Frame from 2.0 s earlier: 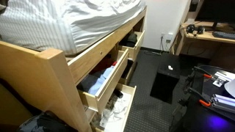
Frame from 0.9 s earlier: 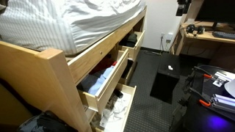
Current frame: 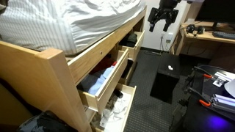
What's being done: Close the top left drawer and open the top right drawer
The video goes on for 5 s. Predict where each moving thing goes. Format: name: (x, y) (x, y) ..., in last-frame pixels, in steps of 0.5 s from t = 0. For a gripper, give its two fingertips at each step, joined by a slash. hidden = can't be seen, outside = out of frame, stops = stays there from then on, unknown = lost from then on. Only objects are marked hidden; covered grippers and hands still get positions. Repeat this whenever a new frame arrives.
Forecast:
gripper: (163, 30)/(151, 31) (163, 37)/(151, 35) (162, 42)/(151, 38) (148, 42)/(137, 38) (142, 59)/(131, 56) (142, 66)/(131, 62) (144, 73)/(132, 68) (134, 64)/(123, 58) (132, 64)/(121, 59) (122, 59)/(113, 52) (121, 60)/(112, 54)

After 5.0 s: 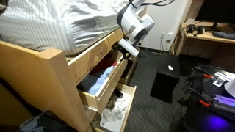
wooden drawer with blue and red clothes: (104, 79) (104, 79) (104, 79) (104, 79) (101, 78) (100, 78) (99, 78) (98, 77) (97, 76) stops
gripper: (121, 60)/(112, 54) (122, 62)/(113, 56) (125, 69)/(116, 63) (130, 71)/(120, 67) (127, 65)/(118, 61) (127, 63)/(118, 58) (125, 72)/(116, 67) (122, 72)/(115, 67) (114, 67)/(107, 60) (116, 67)/(110, 61) (124, 65)/(117, 60)

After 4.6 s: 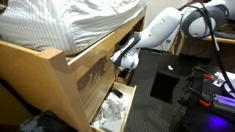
gripper: (118, 67)/(112, 61) (127, 64)/(119, 59) (135, 61)/(127, 57) (152, 58)/(144, 54) (173, 48)/(166, 43) (178, 37)/(171, 30) (174, 35)/(168, 28) (162, 21)/(155, 16) (155, 20)/(149, 15) (143, 21)/(137, 15) (141, 31)/(134, 25)

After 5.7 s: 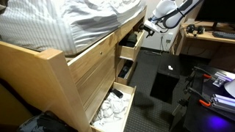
gripper: (146, 37)/(138, 33) (145, 37)/(138, 33) (144, 37)/(137, 33) (150, 38)/(142, 34) (150, 38)/(142, 34) (146, 41)/(139, 37) (146, 41)/(139, 38) (144, 44)/(138, 40) (141, 44)/(135, 40) (142, 46)/(135, 42) (142, 48)/(135, 44)

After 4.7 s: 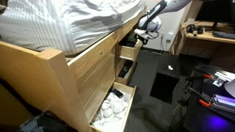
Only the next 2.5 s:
wooden drawer with dark clothes: (131, 45) (131, 45) (133, 46) (135, 47) (137, 47) (139, 48)
gripper: (142, 46)/(135, 43) (141, 50)/(135, 46) (144, 49)/(137, 46) (158, 51)/(150, 49) (162, 50)/(154, 49) (162, 34)/(154, 31)

